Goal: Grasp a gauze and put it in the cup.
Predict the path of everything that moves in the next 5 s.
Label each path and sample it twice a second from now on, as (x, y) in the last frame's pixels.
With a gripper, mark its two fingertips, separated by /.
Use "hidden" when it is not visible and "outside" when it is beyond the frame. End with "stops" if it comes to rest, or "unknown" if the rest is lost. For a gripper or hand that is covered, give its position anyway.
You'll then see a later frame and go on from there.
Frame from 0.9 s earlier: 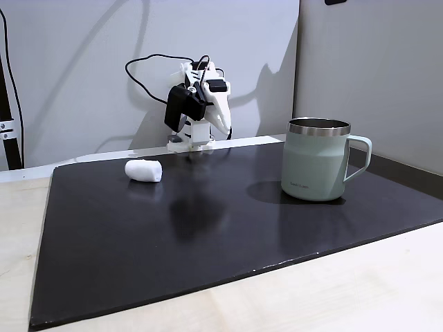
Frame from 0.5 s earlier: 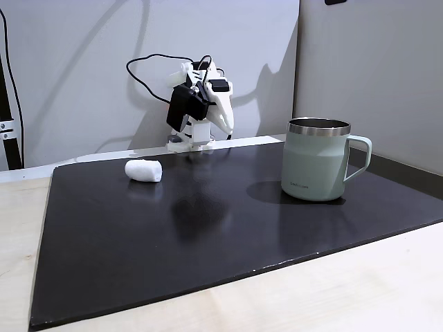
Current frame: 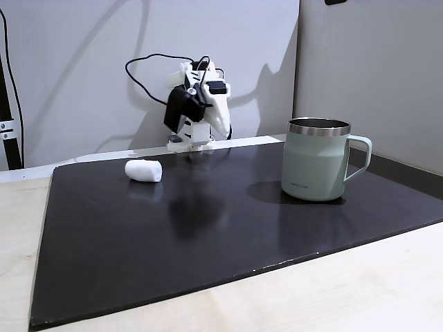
white gauze roll: (143, 171) (143, 171) (143, 171) (143, 171) (143, 171) (143, 171) (143, 171) (145, 170) (149, 164) (158, 126) (175, 91)
white robot gripper: (228, 135)/(225, 136) (208, 105)/(206, 104) (183, 96)/(183, 95) (158, 105)/(162, 107) (144, 117)/(151, 119) (135, 145)/(144, 142) (134, 167)/(142, 162) (139, 178)/(146, 170) (143, 174)/(148, 167) (151, 135)/(155, 130) (168, 99)/(171, 95)

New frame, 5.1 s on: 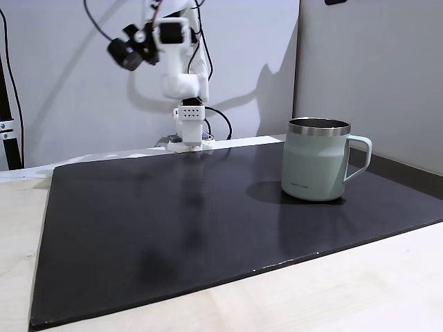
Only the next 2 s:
white gauze roll: (181, 86) (248, 72) (309, 84) (317, 98) hidden
white robot gripper: (174, 94)/(176, 91) (246, 82)/(242, 80) (311, 93)/(302, 93) (320, 107)/(310, 108) (336, 97)/(313, 111)

